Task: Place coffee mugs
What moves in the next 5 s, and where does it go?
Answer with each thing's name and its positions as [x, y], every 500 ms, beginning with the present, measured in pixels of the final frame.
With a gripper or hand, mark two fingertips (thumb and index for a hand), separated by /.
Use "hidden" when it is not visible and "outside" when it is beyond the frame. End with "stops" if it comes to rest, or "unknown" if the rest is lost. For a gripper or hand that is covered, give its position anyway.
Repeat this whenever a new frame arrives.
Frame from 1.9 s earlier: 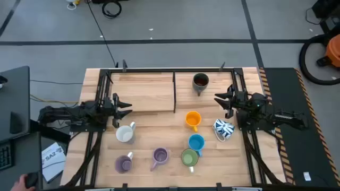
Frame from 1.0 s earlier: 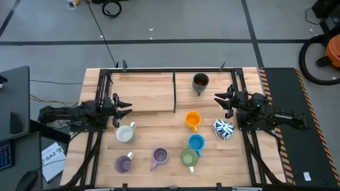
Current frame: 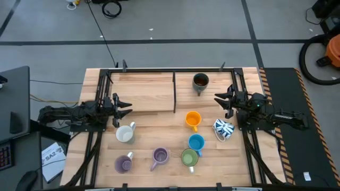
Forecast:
robot's right gripper: [214, 98]/[215, 94] [214, 98]/[215, 94] [214, 98]/[215, 94] [219, 94]/[219, 91] [231, 88]/[229, 82] [215, 85]/[218, 80] [205, 84]/[210, 81] [198, 82]/[202, 79] [199, 86]/[204, 84] [197, 90]/[203, 89] [198, 91]/[203, 90]

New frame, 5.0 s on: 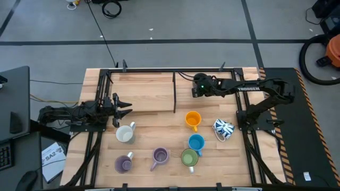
dark grey mug: [200, 83] [200, 82] [201, 82] [198, 79] [192, 73] [186, 66] [180, 68] [173, 81] [163, 72] [155, 64] [153, 74]
robot's right gripper: [198, 91]/[203, 90] [201, 89]/[204, 89] [202, 89]/[204, 89] [201, 88]/[203, 88] [196, 79]/[198, 78] [192, 68]/[193, 67] [182, 78]/[184, 77] [179, 91]/[180, 90] [174, 82]/[175, 81] [162, 73]/[163, 72] [160, 82]/[162, 81]

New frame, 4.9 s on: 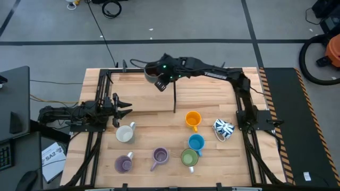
dark grey mug: [154, 73] [152, 79] [154, 84] stops
robot's left gripper: [133, 105]/[133, 110] [133, 105]/[133, 110] [133, 105]/[133, 110] [133, 105]/[133, 110] [133, 105]/[133, 110] [133, 105]/[133, 110] [132, 104]/[133, 109] [130, 100]/[130, 105] [133, 92]/[135, 97] [143, 80]/[147, 83] [147, 74]/[151, 76]
robot's right gripper: [160, 80]/[162, 79] [160, 85]/[161, 84] [161, 90]/[163, 89] [162, 92]/[163, 90] [161, 93]/[164, 90] [161, 93]/[164, 90] [158, 87]/[161, 84] [167, 83]/[170, 78] [181, 93]/[183, 86] [194, 98]/[196, 92] [197, 102]/[199, 97]

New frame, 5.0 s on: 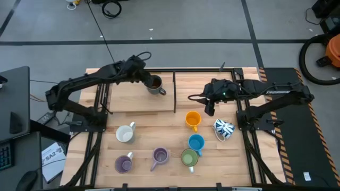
dark grey mug: [155, 85] [155, 85] [155, 85] [158, 84] [162, 83] [165, 82] stops
robot's left gripper: [147, 74]/[151, 76] [145, 77]/[149, 79] [146, 82]/[150, 84] [151, 81]/[153, 81] [157, 75]/[158, 76] [158, 78]/[160, 79] [158, 78]/[160, 79] [159, 77]/[161, 77] [159, 76]/[163, 77] [159, 75]/[164, 77] [160, 72]/[165, 73]
robot's right gripper: [197, 102]/[199, 97] [193, 102]/[194, 97] [193, 101]/[193, 95] stops

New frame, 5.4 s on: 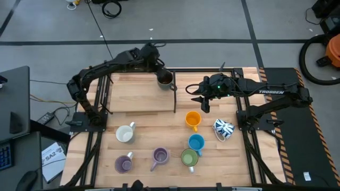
white mug: [126, 134] [126, 134] [126, 134] [126, 134] [126, 134] [126, 134] [127, 134] [130, 134] [136, 131] [140, 126] [139, 124]
robot's left gripper: [157, 68]/[162, 71] [148, 89]/[151, 94] [138, 113]/[141, 120] [113, 133]/[119, 136] [108, 139]/[116, 140] [114, 138]/[121, 138] [114, 140]/[121, 140] [121, 136]/[122, 136] [132, 125]/[133, 126] [140, 117]/[140, 118] [140, 116]/[140, 117]

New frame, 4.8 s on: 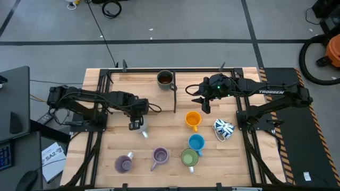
white mug: [139, 125] [140, 124] [140, 124] [140, 124] [140, 124] [143, 118] [147, 108] [151, 98] [155, 97] [159, 99] [160, 99]
hand on the right: outside outside outside outside outside outside outside [232, 8]/[222, 2] outside outside [209, 21]/[210, 26]
robot's left gripper: [140, 116]/[140, 117] [140, 115]/[140, 118] [138, 114]/[140, 118] [135, 115]/[138, 119] [136, 117]/[137, 118] [139, 116]/[140, 117] [146, 109]/[147, 109] [146, 92]/[147, 93] [149, 93]/[150, 93] [152, 95]/[153, 95] [154, 95]/[155, 95]

